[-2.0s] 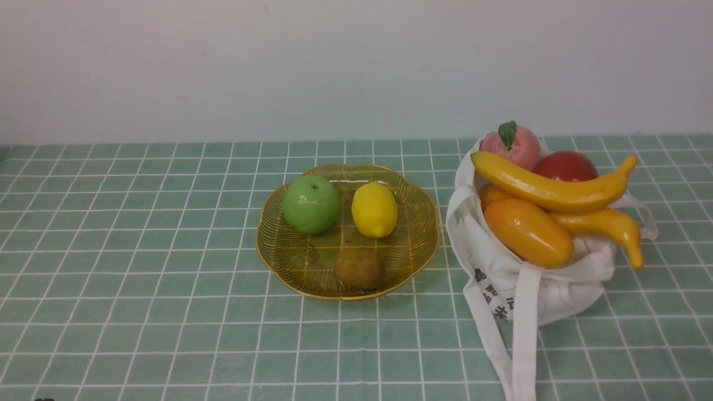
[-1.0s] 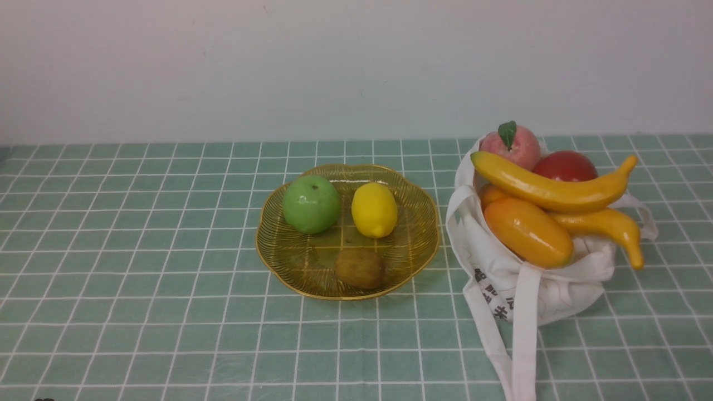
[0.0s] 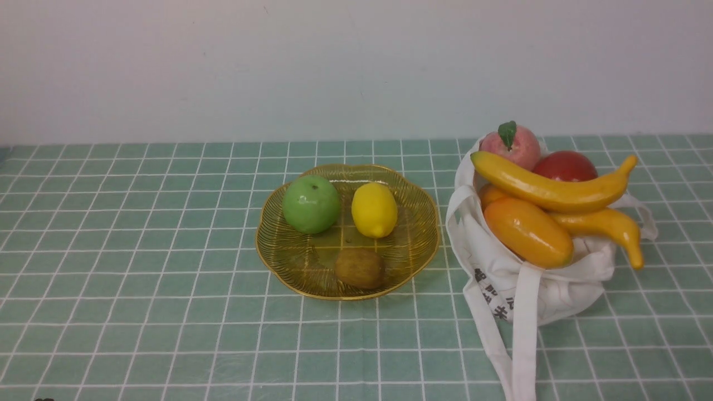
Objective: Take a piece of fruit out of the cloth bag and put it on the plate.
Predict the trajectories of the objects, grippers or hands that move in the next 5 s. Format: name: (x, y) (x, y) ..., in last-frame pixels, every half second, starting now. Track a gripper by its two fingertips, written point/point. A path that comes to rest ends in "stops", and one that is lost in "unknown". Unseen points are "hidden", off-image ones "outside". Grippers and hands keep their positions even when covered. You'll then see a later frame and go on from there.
orange mango: (529, 232) (529, 232) (529, 232) (529, 232) (529, 232) (529, 232) (529, 232) (527, 225) (526, 208) (520, 186) (380, 181)
robot's right gripper: outside outside outside outside outside (594, 247)/(622, 246) (536, 235)/(578, 235) (531, 260)/(570, 259) (541, 250)/(572, 249) (542, 242)/(573, 242) (411, 219)/(438, 210)

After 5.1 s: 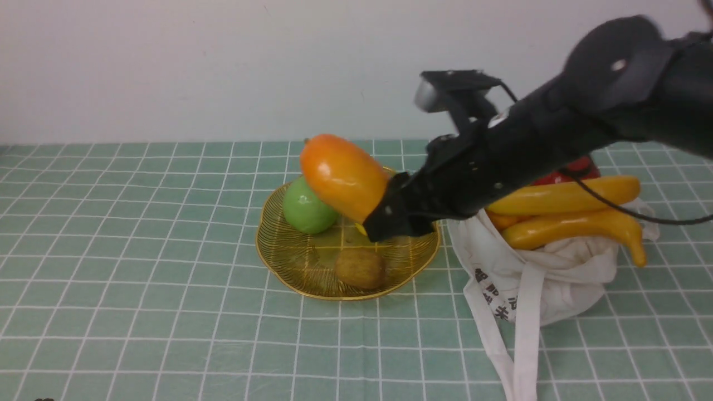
orange mango: (345, 180) (336, 211) (314, 242) stops
robot's right gripper: (379, 227)/(406, 217) (354, 252)/(381, 239) (348, 258)/(391, 237) (508, 170)/(511, 169) outside outside outside outside outside outside outside

